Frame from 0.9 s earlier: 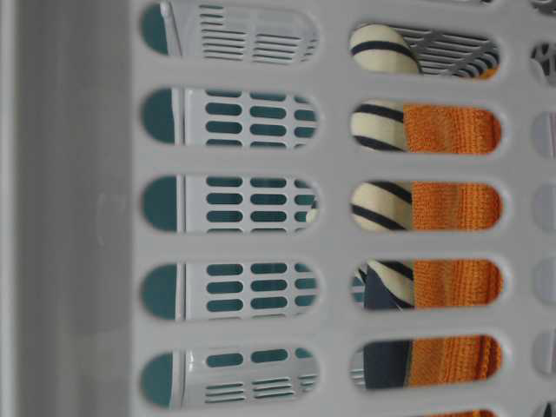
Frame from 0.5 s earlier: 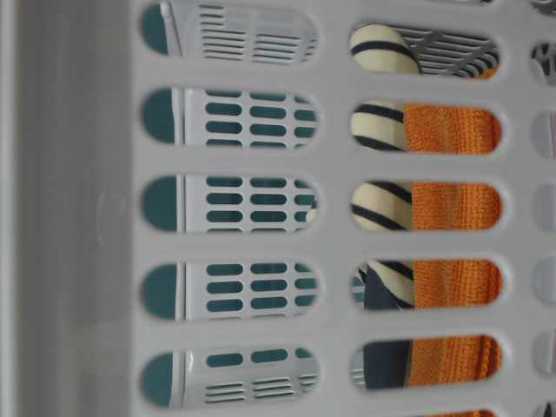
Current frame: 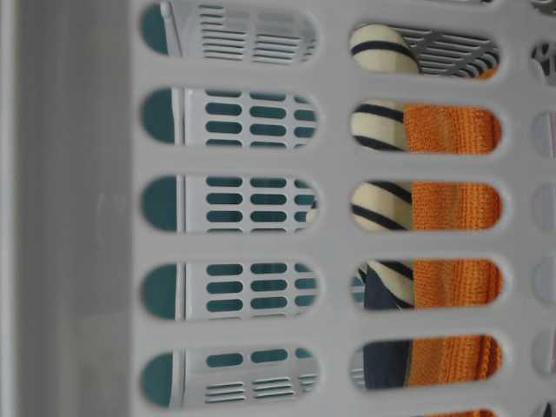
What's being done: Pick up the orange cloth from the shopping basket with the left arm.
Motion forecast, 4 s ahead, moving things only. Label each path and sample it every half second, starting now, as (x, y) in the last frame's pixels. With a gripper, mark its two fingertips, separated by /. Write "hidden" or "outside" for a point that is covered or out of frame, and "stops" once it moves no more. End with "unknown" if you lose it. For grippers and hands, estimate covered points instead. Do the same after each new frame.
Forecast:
orange cloth: (457, 250) (457, 250) (457, 250) (457, 250) (456, 253) (429, 259) hidden hidden hidden
black robot gripper: outside outside outside (477, 248)/(460, 234) (516, 265)/(502, 238) (474, 255)/(462, 242) outside outside outside

